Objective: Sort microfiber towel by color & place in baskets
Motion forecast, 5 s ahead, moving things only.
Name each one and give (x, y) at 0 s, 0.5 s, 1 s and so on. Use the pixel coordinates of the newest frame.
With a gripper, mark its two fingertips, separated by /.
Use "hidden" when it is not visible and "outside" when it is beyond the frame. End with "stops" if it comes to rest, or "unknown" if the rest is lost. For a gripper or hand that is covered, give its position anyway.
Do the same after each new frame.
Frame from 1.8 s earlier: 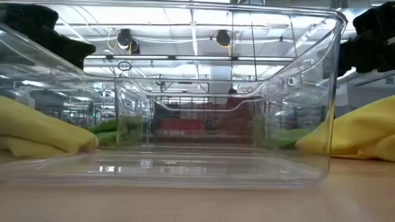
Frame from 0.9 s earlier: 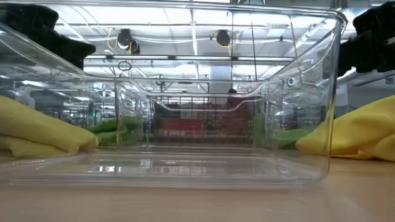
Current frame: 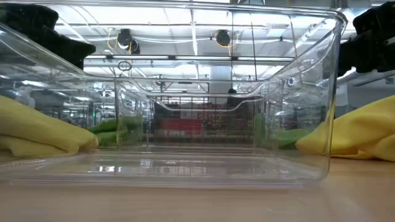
robot's left gripper: (92, 50)/(91, 50) (92, 50)/(91, 49) (92, 50)/(91, 49) (92, 50)/(91, 50) (92, 50)/(91, 49) (92, 47)/(91, 47) (96, 26)/(95, 25) outside outside outside outside
robot's right gripper: (318, 54)/(318, 54) (318, 54)/(318, 54) (318, 54)/(318, 54) (318, 54)/(318, 54) (318, 54)/(318, 54) (318, 52)/(318, 52) (318, 52)/(318, 52) (318, 54)/(318, 54) (317, 58)/(317, 58) (318, 49)/(318, 49) outside

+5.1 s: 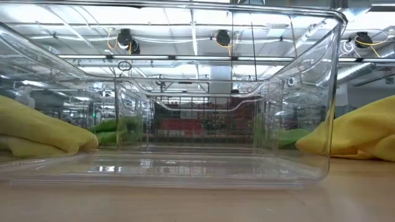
yellow microfiber towel: (36, 131) (36, 131) (36, 131) (36, 131) (36, 131) (36, 131) (37, 133) (44, 142) (46, 140) (45, 137) (50, 117)
robot's left gripper: outside outside (126, 7)/(125, 6) (22, 2)/outside (28, 52)/(17, 46) (50, 83)/(21, 78) (53, 114)/(30, 118) (39, 150)/(15, 158) (32, 160)/(13, 167) (29, 161)/(27, 161) (46, 111)/(44, 112)
robot's right gripper: outside outside (321, 57)/(321, 57) (325, 75)/(325, 75) (344, 80)/(344, 80) (365, 90)/(365, 90) (381, 82)/(381, 82) (379, 81)/(379, 81) (378, 80)/(378, 80) (377, 79)/(377, 79) (351, 8)/(351, 8)

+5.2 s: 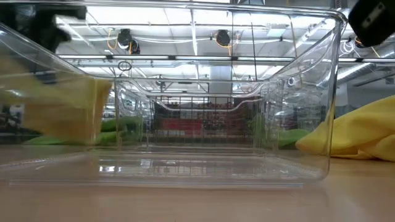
yellow microfiber towel: (54, 102) (99, 35) (136, 22) (136, 20) (137, 18) (140, 9) hidden hidden hidden hidden hidden
robot's left gripper: (53, 86)/(51, 86) outside outside outside outside outside outside outside outside outside outside

